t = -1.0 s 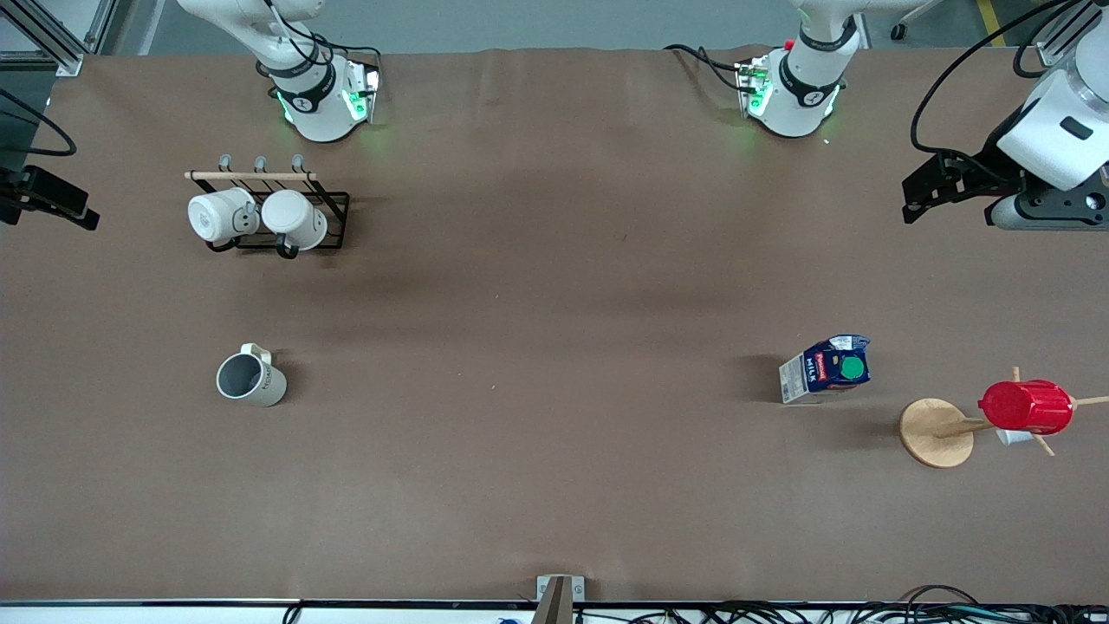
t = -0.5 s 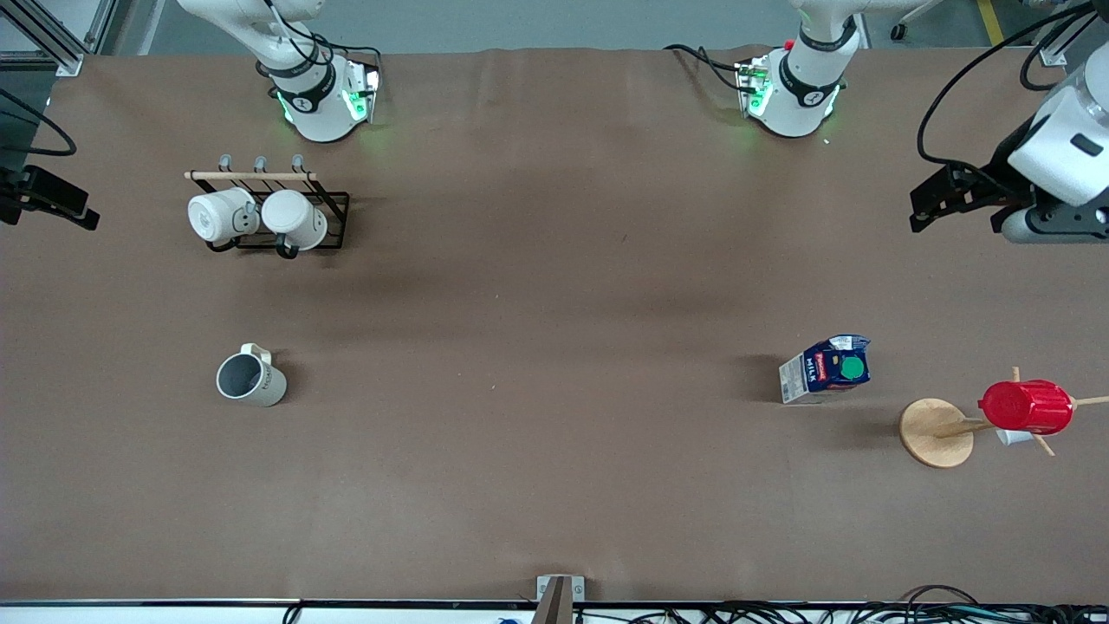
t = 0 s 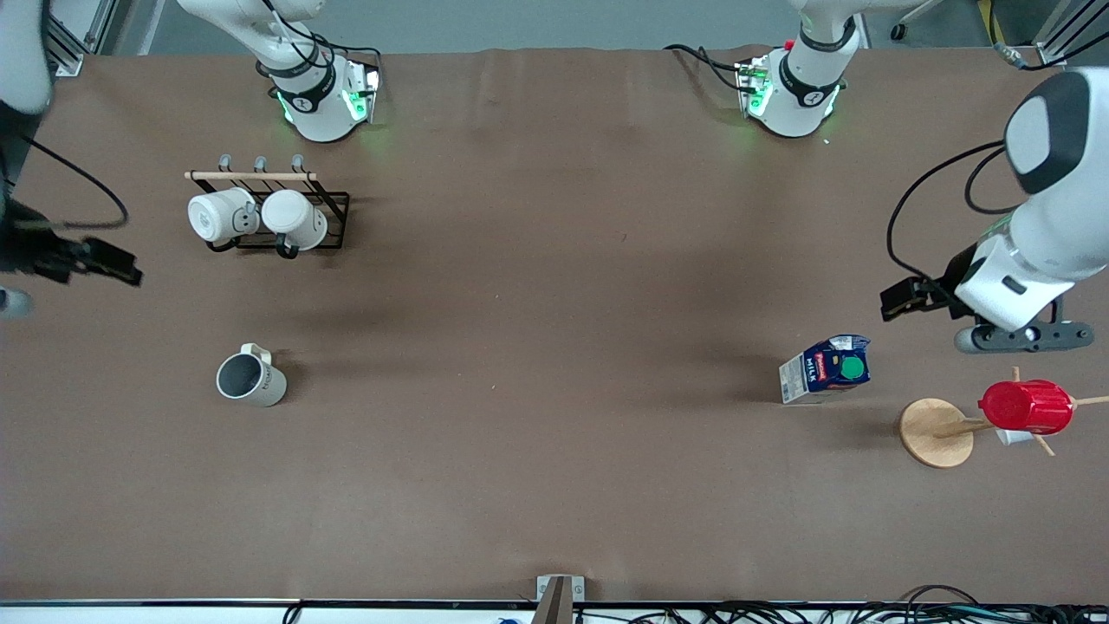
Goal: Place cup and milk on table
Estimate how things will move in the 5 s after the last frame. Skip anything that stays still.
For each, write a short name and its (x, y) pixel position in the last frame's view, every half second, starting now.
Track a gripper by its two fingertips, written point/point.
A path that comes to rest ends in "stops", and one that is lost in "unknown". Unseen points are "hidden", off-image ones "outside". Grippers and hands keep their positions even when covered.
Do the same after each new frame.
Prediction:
grey mug: (251, 376) (251, 376) (251, 376) (252, 376) (268, 373) (346, 363) (427, 352) (527, 338) (542, 336) (556, 335) (556, 335)
blue milk carton: (825, 369) (825, 369) (825, 369) (825, 369) (822, 371) (825, 367) (829, 363) (824, 355) (769, 344) (715, 333) (648, 334)
robot's left gripper: (886, 318)/(948, 316) (848, 360)/(903, 357) (833, 367)/(885, 365) (827, 362)/(866, 362) (829, 363)/(852, 363) (832, 362)/(856, 363) (839, 353)/(864, 354) (844, 344)/(869, 345) (827, 335)/(853, 337) (721, 321)/(746, 321) (645, 323)/(669, 321)
robot's right gripper: (75, 280)/(139, 283) (166, 355)/(219, 355) (202, 373)/(250, 369) (219, 373)/(256, 370) (236, 375)/(238, 375) (270, 368)/(272, 368) (410, 343)/(412, 344) (516, 327)/(518, 328) (540, 322)/(543, 324) (521, 322)/(546, 341) (367, 313)/(416, 344)

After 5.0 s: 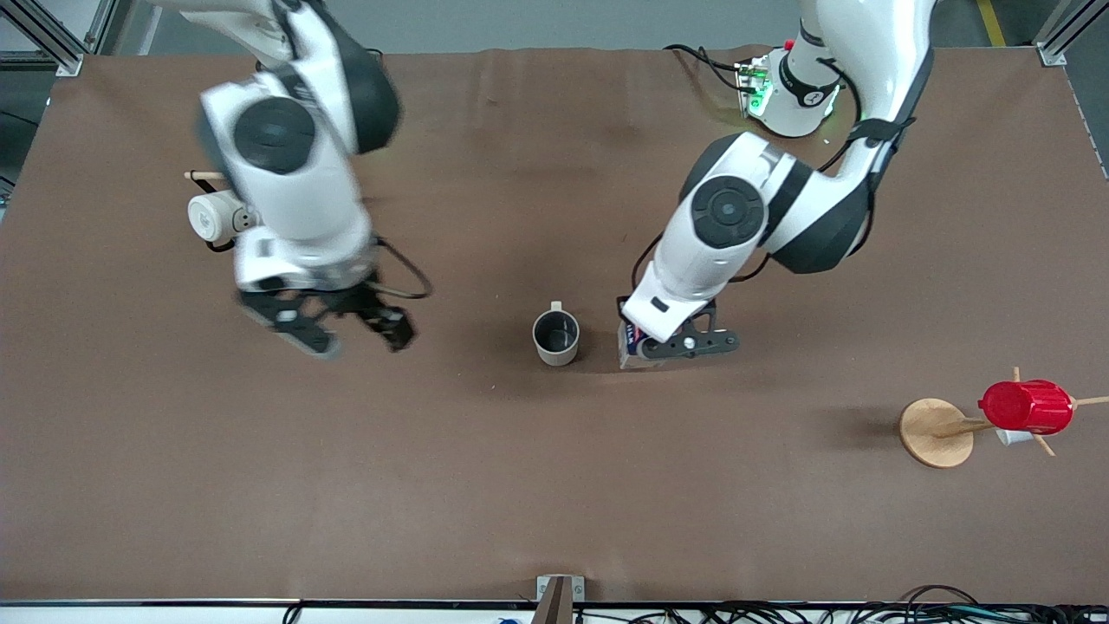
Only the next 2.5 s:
blue milk carton: (643, 335) (611, 331) (604, 328) stops
robot's left gripper: (641, 324)/(665, 322) (602, 327)/(624, 323) (590, 325)/(621, 321) (644, 347)/(701, 333) (852, 327)/(928, 313) (931, 264)/(1011, 259)
robot's right gripper: (347, 314)/(398, 345) (117, 292)/(182, 310) (10, 244)/(81, 255) (39, 238)/(107, 245) stops

